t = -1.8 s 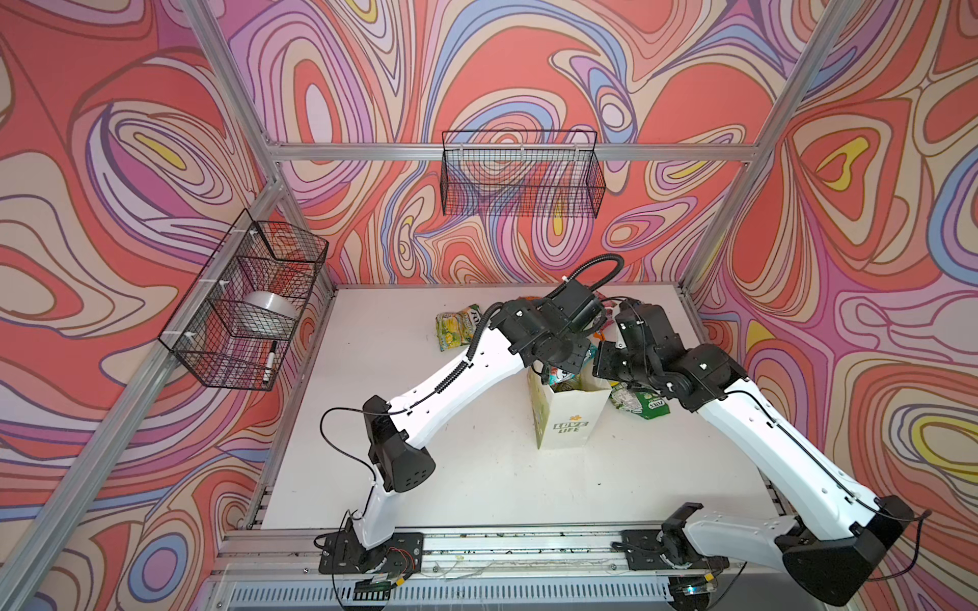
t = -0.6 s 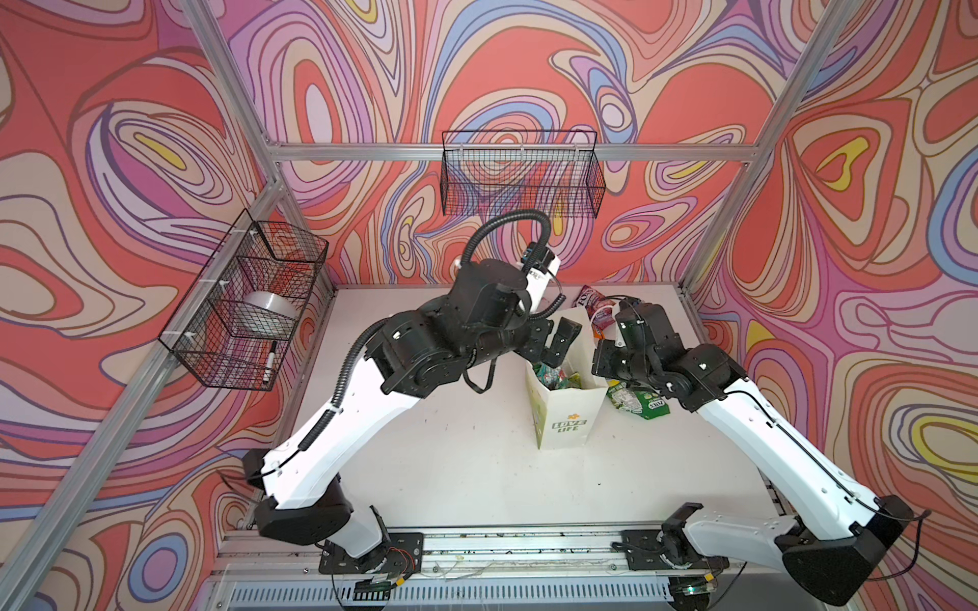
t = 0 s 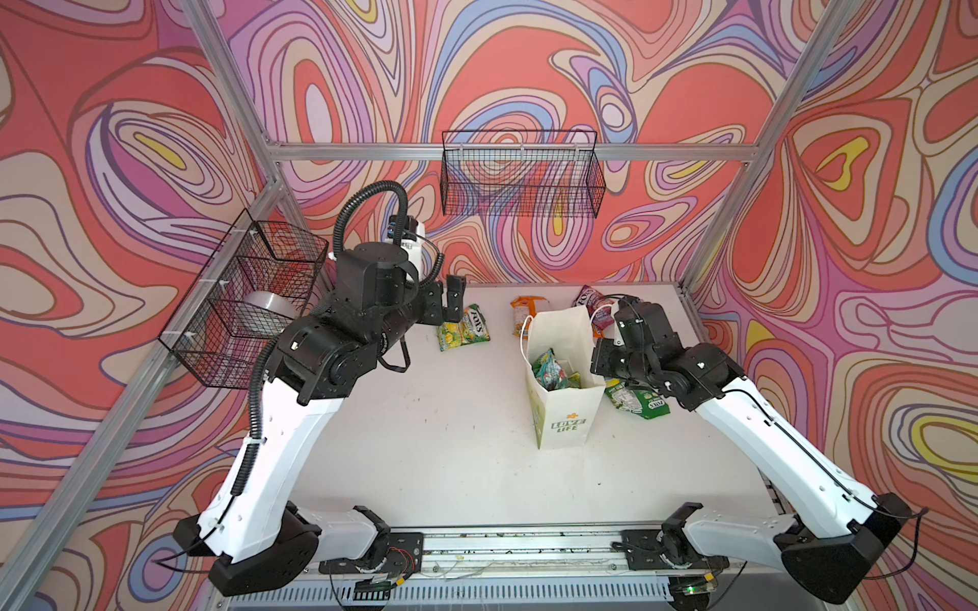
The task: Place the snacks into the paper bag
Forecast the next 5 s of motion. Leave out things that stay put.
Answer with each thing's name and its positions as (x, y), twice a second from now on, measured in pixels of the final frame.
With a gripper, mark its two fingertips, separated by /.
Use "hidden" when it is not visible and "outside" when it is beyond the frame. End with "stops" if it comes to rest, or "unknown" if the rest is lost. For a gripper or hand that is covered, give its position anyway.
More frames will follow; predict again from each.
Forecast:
yellow-green candy packet: (462, 327) (462, 327) (462, 327) (463, 326) (466, 326) (468, 325) (467, 322) (459, 318) (447, 302) (469, 275) (530, 279)
robot's left gripper: (411, 276)/(463, 281) (405, 321)/(445, 315) (431, 337)/(464, 332) (432, 326)/(462, 319) (443, 329)/(468, 320) (451, 328)/(460, 324) (455, 319)/(457, 318) (448, 312)/(450, 311) (432, 307)/(433, 307) (447, 261)/(449, 261) (539, 283)/(541, 285)

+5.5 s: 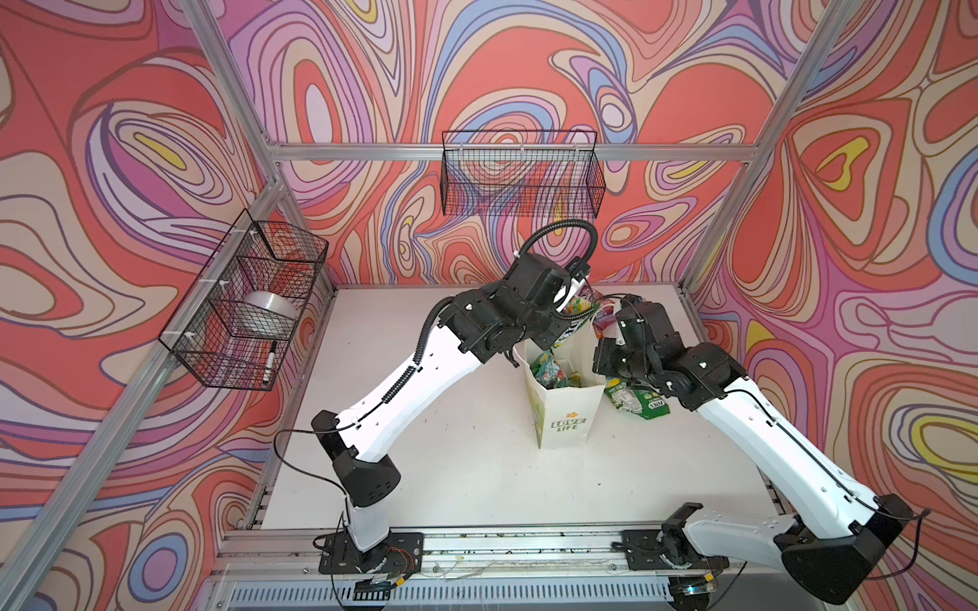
white paper bag: (564, 379) (564, 379) (564, 379) (564, 379) (565, 379) (568, 379) (569, 378) (547, 373) (504, 368) (484, 370) (484, 374)
yellow-green candy packet: (573, 307) hidden (565, 371) (556, 370) (544, 363) (546, 352) (547, 352) (533, 353) (502, 360) (481, 363) (483, 367)
robot's left gripper: (555, 311)/(556, 312) (561, 324)/(562, 326) (561, 329)/(563, 331) (559, 309)/(574, 335) (542, 287)/(578, 323) (477, 297)/(523, 315) (517, 339)/(527, 342) (513, 310)/(513, 310) (458, 318)/(458, 318) (440, 325)/(440, 325) (445, 321)/(445, 321)
robot's right gripper: (598, 353)/(598, 353) (598, 353)/(598, 353) (599, 354)/(599, 354) (599, 353)/(599, 353) (599, 351)/(599, 351) (590, 347)/(614, 351) (599, 344)/(621, 347) (586, 330)/(586, 330) (542, 327)/(542, 327) (517, 331)/(528, 332) (529, 299)/(566, 302)

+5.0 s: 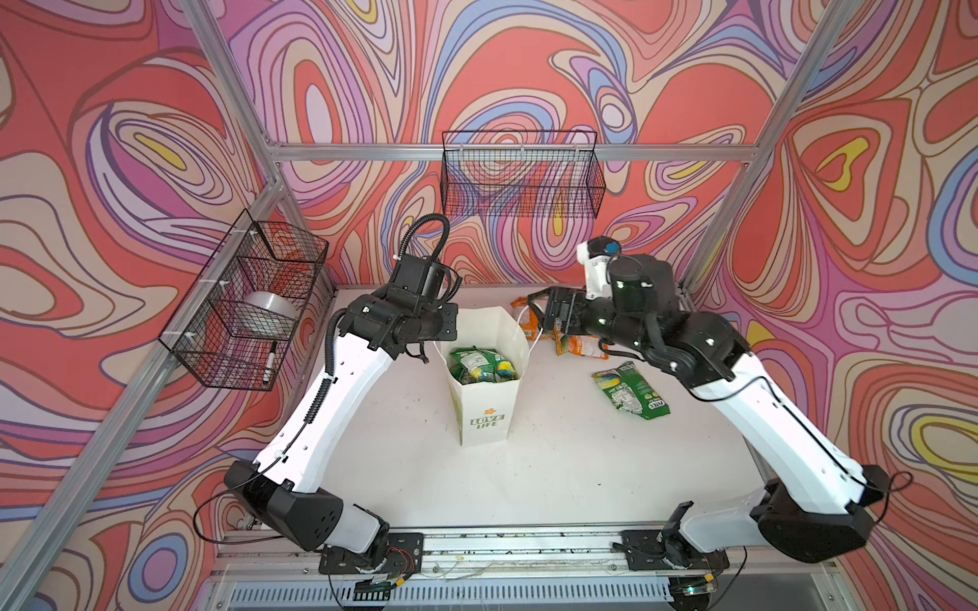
green snack packet: (631, 391) (631, 391) (631, 391) (631, 391) (619, 391) (605, 390) (601, 389) (601, 388) (599, 388) (602, 391) (614, 383)
robot's left gripper: (445, 321)/(445, 321) (440, 328)/(440, 328) (437, 335)/(437, 335) (433, 337)/(433, 337) stops
robot's right gripper: (529, 299)/(566, 302) (610, 307)/(655, 317) (644, 360)/(674, 386) (647, 367)/(667, 394) (631, 372)/(648, 399) (592, 386)/(616, 409) (605, 369)/(633, 391) (602, 378)/(630, 400) (601, 381)/(619, 395) (611, 385)/(616, 389) (623, 374)/(624, 375)

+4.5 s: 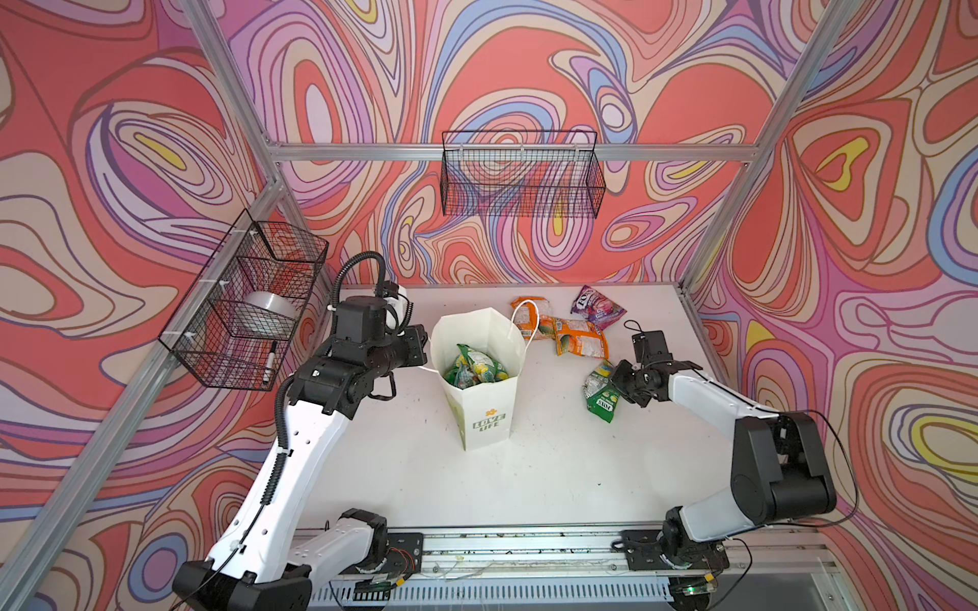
green snack packet: (602, 391) (614, 383) (619, 371) (595, 323) (532, 304) (492, 337) (478, 359) (474, 364) stops
robot's right gripper: (611, 385)/(616, 389) (623, 374)/(624, 375) (628, 359)/(629, 359) (610, 317)/(611, 318) (535, 278)/(536, 278) (490, 333)/(491, 333) (478, 352)/(479, 352) (464, 352)/(495, 342) (498, 295)/(542, 286) (598, 303)/(635, 317) (590, 338)/(619, 354)

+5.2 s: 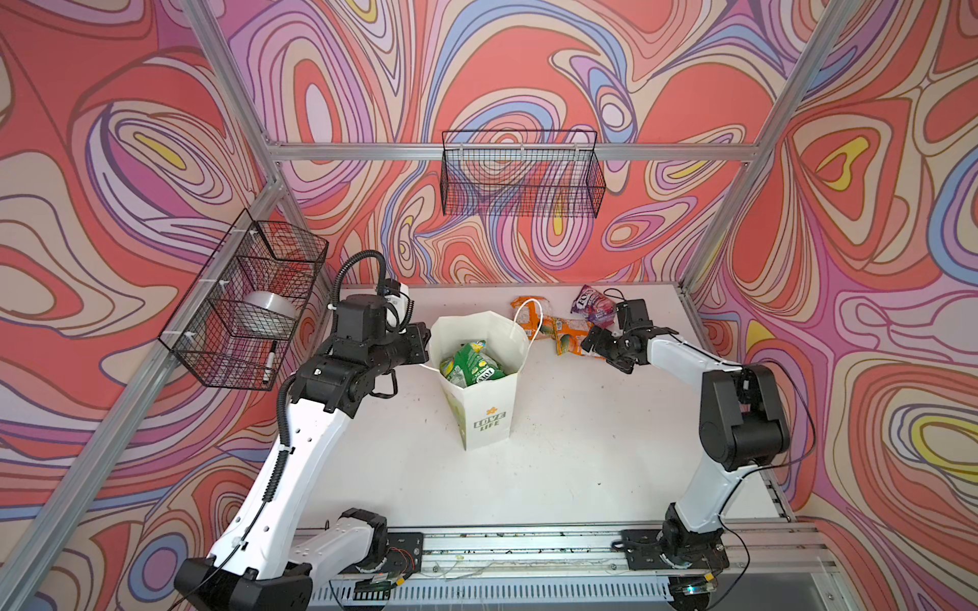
orange and white snack packet: (578, 339) (578, 339) (578, 339) (575, 342) (579, 351) (588, 325) (597, 299) (574, 271) (508, 298) (478, 319) (468, 339)
robot's right gripper: (582, 344)/(610, 360) (576, 328)/(604, 341) (577, 337)/(603, 348) (584, 346)/(590, 349) (594, 362)/(596, 362) (609, 344)/(610, 345) (619, 308)/(621, 309) (588, 264)/(589, 265) (505, 296)/(506, 296) (489, 318)/(491, 318) (482, 339)/(484, 339)

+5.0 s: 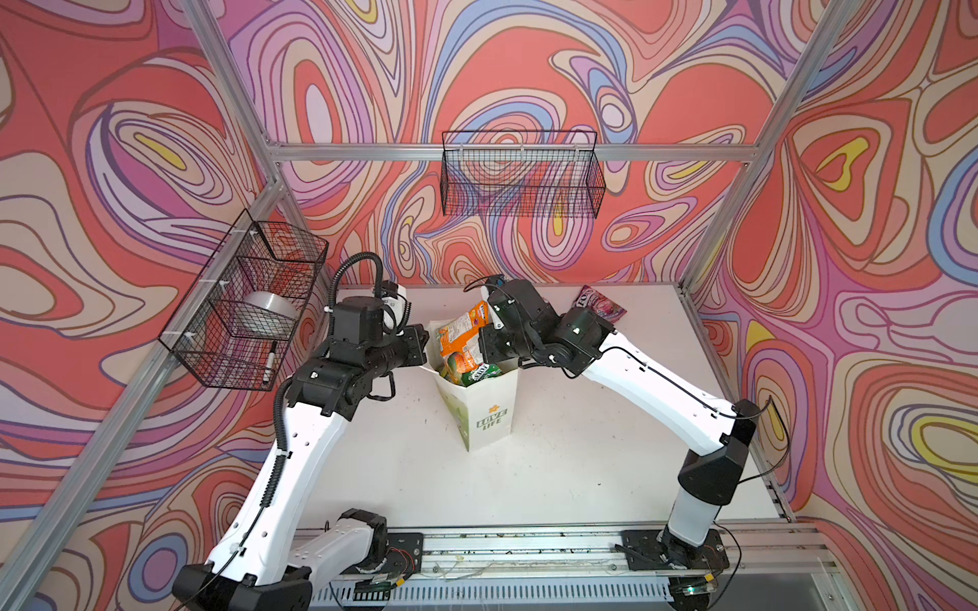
orange and white snack packet: (468, 339) (469, 343) (464, 350) (462, 357) stops
robot's right gripper: (482, 339)/(484, 339) (487, 344)/(488, 344) (465, 353)/(490, 345) (463, 335)/(473, 332) (467, 346)/(486, 343) (462, 350)/(491, 349) (479, 294)/(520, 288) (595, 283)/(631, 298) (601, 313)/(628, 332) (594, 300)/(620, 317) (591, 312)/(616, 326)

